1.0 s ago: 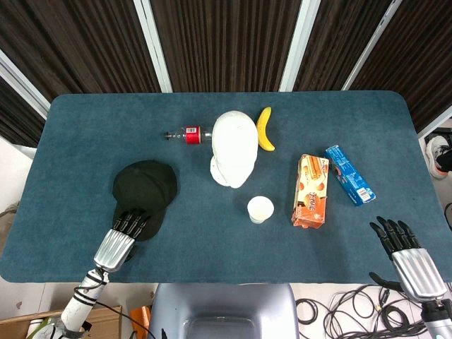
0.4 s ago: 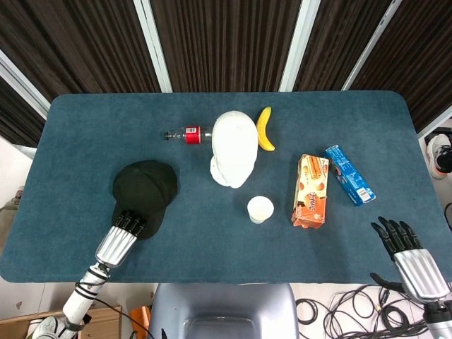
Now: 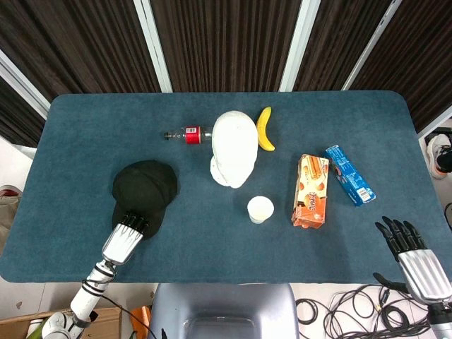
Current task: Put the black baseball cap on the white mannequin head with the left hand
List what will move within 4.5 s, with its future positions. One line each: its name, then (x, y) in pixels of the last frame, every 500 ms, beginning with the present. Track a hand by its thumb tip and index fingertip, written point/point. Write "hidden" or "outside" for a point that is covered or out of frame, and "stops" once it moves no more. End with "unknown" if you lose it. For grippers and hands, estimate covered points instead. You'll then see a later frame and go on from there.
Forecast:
black baseball cap: (145, 198) (145, 189) (134, 164) (158, 124) (221, 117) (232, 136) (229, 150) stops
left robot hand: (142, 229)/(148, 222) (138, 220)/(145, 214) (114, 201)/(119, 196) (135, 172)/(141, 166) (197, 158)/(204, 153) (214, 171)/(222, 166) (213, 186)/(222, 178) (204, 194)/(219, 173) (150, 218)/(163, 188) (87, 234)/(86, 192)

